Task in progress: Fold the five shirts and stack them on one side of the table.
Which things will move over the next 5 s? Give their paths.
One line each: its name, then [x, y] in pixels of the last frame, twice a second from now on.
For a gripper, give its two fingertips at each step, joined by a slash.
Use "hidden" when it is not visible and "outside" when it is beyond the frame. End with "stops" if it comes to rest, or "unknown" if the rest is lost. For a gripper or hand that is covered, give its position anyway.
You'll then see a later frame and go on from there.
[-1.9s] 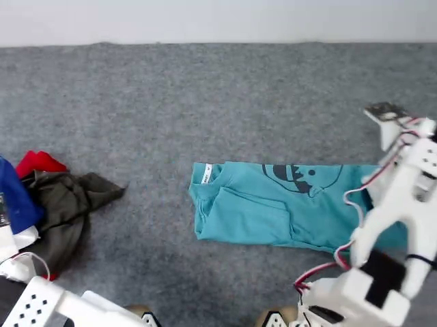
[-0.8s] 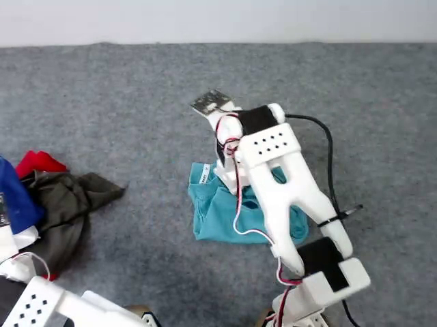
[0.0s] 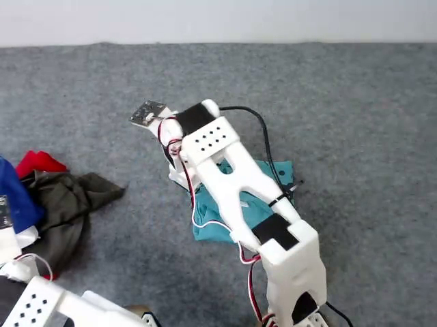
right gripper: [193, 187]/[202, 179] [253, 167]/[272, 157] [246, 192]/[253, 187] [225, 221]/[230, 216] [230, 219]/[235, 214] [220, 225]/[229, 217] [248, 232]/[257, 225] [271, 239]/[278, 234] [278, 241]/[285, 237] [265, 199]/[272, 195] [247, 185]/[254, 181]

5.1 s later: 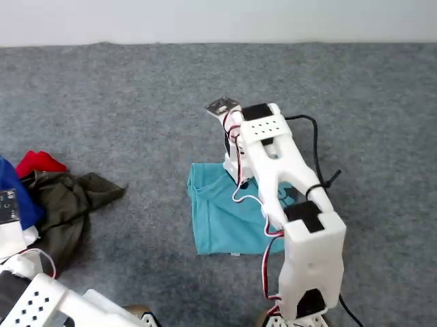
right gripper: [244, 184]/[250, 180] [235, 204]/[241, 200] [226, 225]/[232, 220] [220, 234]/[226, 229] [217, 228]/[225, 221] [215, 221]/[224, 212] [241, 218]/[250, 211] [273, 231]/[280, 227] [279, 232]/[286, 228] [274, 195]/[281, 192] [279, 176]/[286, 173]

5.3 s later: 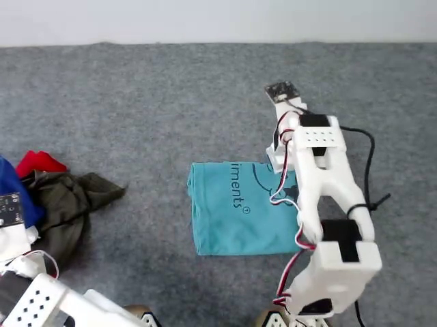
teal printed shirt: [249, 208] [249, 208] [249, 208] [249, 208] [277, 192] [281, 186] stops
right gripper: [283, 168]/[290, 166] [274, 202]/[282, 199] [270, 216]/[284, 213] [276, 217]/[285, 214] [311, 186]/[317, 182] [309, 169]/[317, 164] [296, 161]/[312, 161] [281, 166]/[304, 173] [275, 172]/[300, 181] [283, 178]/[301, 185] [291, 185]/[302, 189]

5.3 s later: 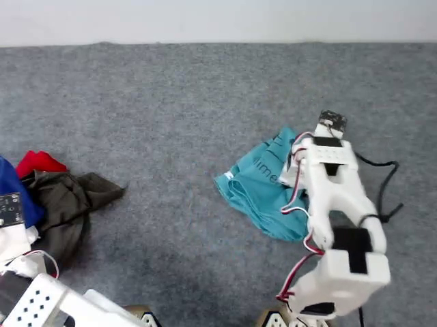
teal printed shirt: [282, 188] [369, 197] [404, 196] [412, 198] stops
left gripper: [40, 276]/[34, 277] [40, 276]/[34, 277] [40, 276]/[34, 277] [40, 276]/[34, 277] [40, 276]/[34, 277] [40, 276]/[34, 277] [41, 276]/[35, 278] [42, 277]/[36, 278] [52, 267]/[43, 267] [75, 242]/[59, 237] [98, 217]/[74, 207]
right gripper: [296, 189]/[302, 191] [381, 202]/[388, 202] [414, 203]/[421, 203] [428, 203]/[436, 203] [405, 211]/[416, 212] [382, 200]/[391, 201] [377, 197]/[385, 198] [377, 196]/[385, 197] [372, 198]/[379, 199] [358, 204]/[366, 204] [345, 210]/[352, 210]

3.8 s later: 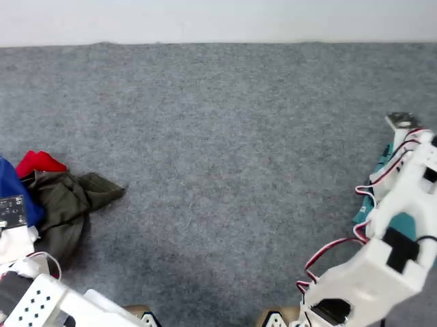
dark olive shirt: [61, 215] [61, 215] [61, 215] [61, 215] [61, 215] [68, 204] [114, 172] [165, 154] [188, 168] [211, 182] [219, 187]
blue shirt: [12, 198] [12, 198] [12, 198] [12, 198] [12, 198] [12, 194] [23, 199] [33, 206] stops
red shirt: [37, 204] [37, 204] [37, 204] [37, 204] [37, 204] hidden hidden [45, 217] stops
left gripper: [42, 277]/[37, 279] [65, 252]/[52, 249] [88, 227]/[68, 219] [111, 202]/[83, 189] [113, 202]/[92, 192] [105, 159]/[95, 155] [158, 103]/[152, 100] [211, 81]/[204, 78] [201, 101]/[193, 97] [191, 120]/[182, 116] [190, 144]/[179, 139]
right gripper: [377, 196]/[384, 196] [363, 202]/[371, 202] [350, 208]/[358, 208] [337, 214]/[344, 214] [336, 216]/[343, 216] [336, 216]/[343, 216] [336, 216]/[343, 216] [334, 216]/[342, 216] [329, 216]/[337, 215] [325, 215]/[332, 214] [322, 216]/[330, 215]

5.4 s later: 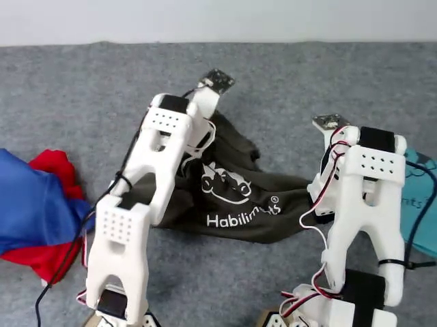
dark olive shirt: [217, 187] [209, 192] [193, 210] [189, 214] [189, 215] [189, 215] [189, 215] [189, 214] [186, 212] [180, 213] [179, 213]
left gripper: [194, 166]/[182, 159] [175, 175]/[168, 172] [158, 207]/[152, 204] [161, 209]/[143, 200] [175, 186]/[154, 176] [191, 159]/[169, 149] [193, 156]/[179, 149] [190, 155]/[184, 151] [180, 145]/[174, 142] [148, 144]/[142, 142] [143, 144]/[138, 142]
right gripper: [322, 218]/[329, 217] [322, 218]/[329, 217] [322, 218]/[329, 217] [322, 218]/[329, 217] [322, 218]/[329, 217] [322, 218]/[329, 217] [322, 218]/[329, 217] [321, 218]/[329, 216] [321, 215]/[329, 214] [293, 194]/[317, 191] [270, 168]/[295, 163]

